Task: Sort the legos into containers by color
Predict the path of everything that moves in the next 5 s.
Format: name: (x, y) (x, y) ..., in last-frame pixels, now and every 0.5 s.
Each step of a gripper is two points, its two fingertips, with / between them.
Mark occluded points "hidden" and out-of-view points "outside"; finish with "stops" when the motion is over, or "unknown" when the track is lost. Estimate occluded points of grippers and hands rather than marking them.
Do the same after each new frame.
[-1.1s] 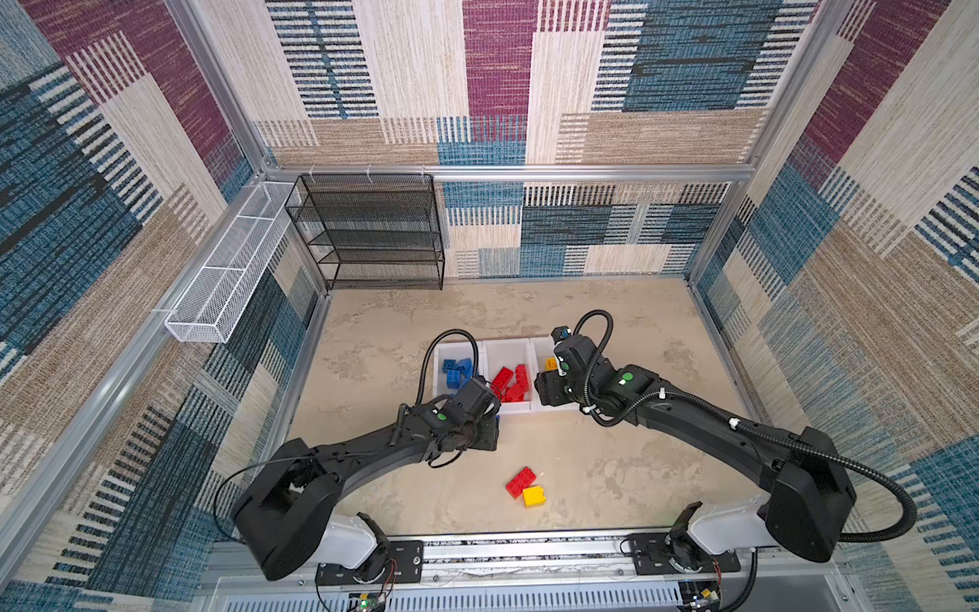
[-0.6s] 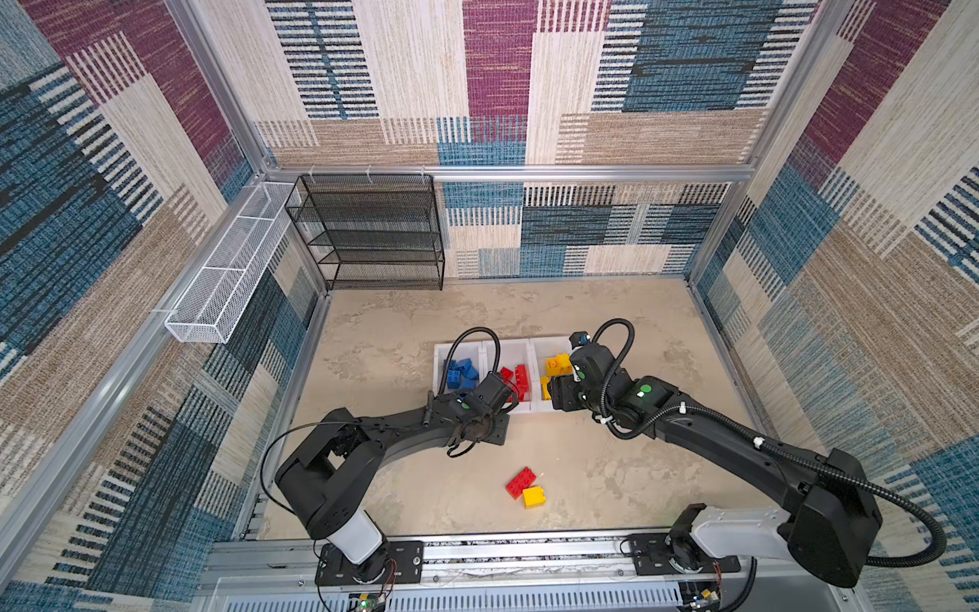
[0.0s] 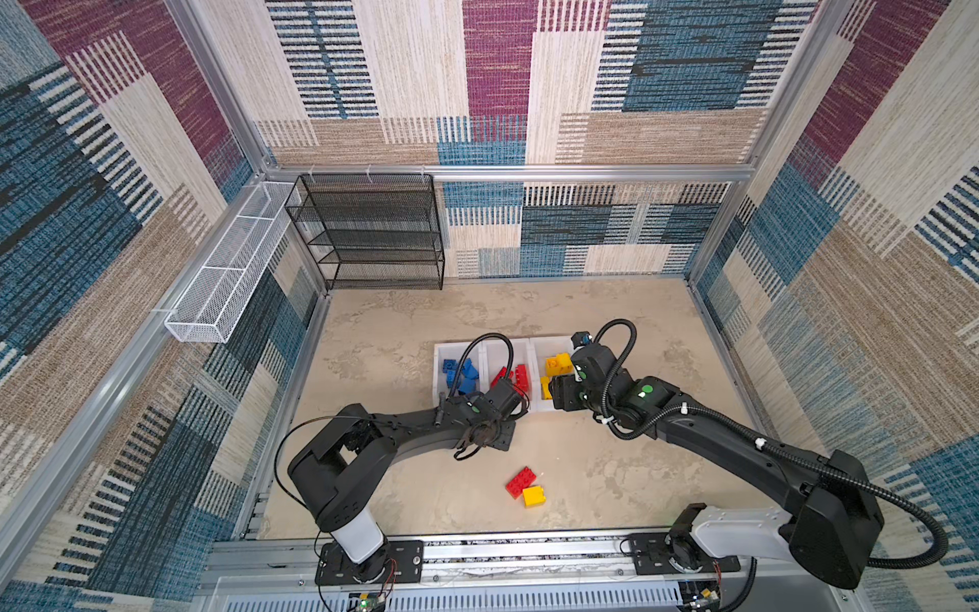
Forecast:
red lego brick: (520, 482) (520, 482) (520, 482) (520, 482) (520, 482) (520, 482) hidden hidden hidden hidden (506, 379)
robot's left gripper: (494, 431)/(505, 434) (496, 416)/(507, 420) (454, 387)/(464, 388) (444, 387)/(464, 388) (432, 396)/(454, 397) (420, 421)/(442, 419) (418, 425)/(440, 423) (417, 428)/(439, 425) (417, 430)/(439, 426) (419, 436)/(440, 432) (423, 438)/(444, 435)
robot's right gripper: (550, 387)/(578, 384) (550, 388)/(579, 385) (552, 388)/(580, 385) (553, 389)/(583, 387) (549, 403)/(577, 399) (520, 467)/(547, 451) (508, 495)/(533, 471) (512, 491)/(532, 472) (496, 411)/(518, 397) (490, 373)/(515, 361) (497, 368)/(526, 356)

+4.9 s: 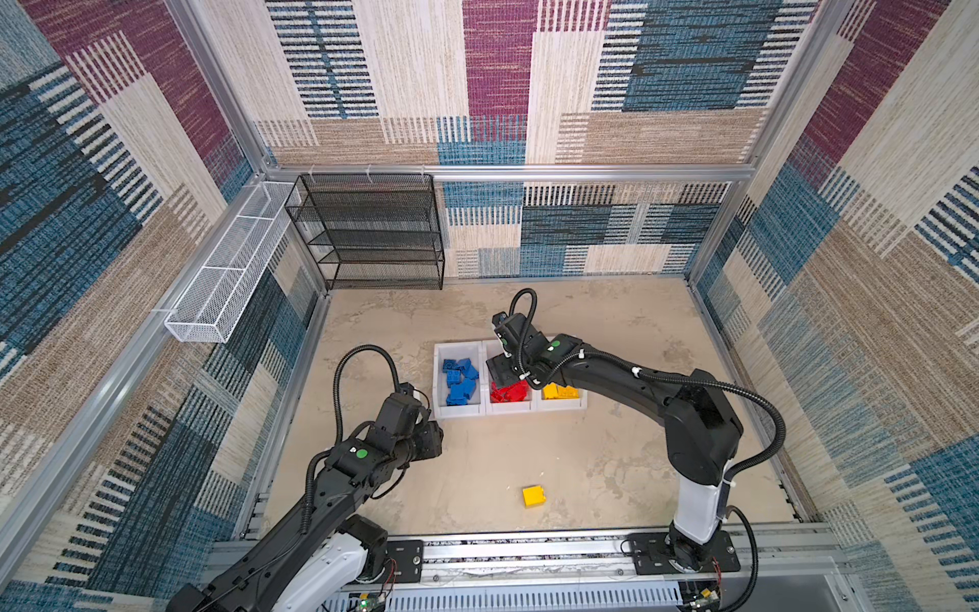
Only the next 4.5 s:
yellow lego brick: (534, 496) (534, 496) (534, 496) hidden hidden hidden hidden (561, 375) stops
robot's left gripper: (421, 437)/(442, 433) (450, 445)/(471, 448) (514, 461)/(531, 478) (535, 488)/(547, 510) (540, 482)/(547, 494) (561, 375)/(570, 382) (547, 362)/(577, 381) (434, 353)/(473, 362) (356, 386)/(395, 382) (369, 368)/(405, 366)
robot's right gripper: (492, 370)/(521, 357) (529, 364)/(561, 357) (581, 369)/(615, 372) (587, 373)/(620, 376) (593, 369)/(626, 374) (602, 364)/(635, 369) (602, 365)/(636, 370) (607, 369)/(647, 372) (631, 356)/(670, 361) (636, 356)/(676, 360)

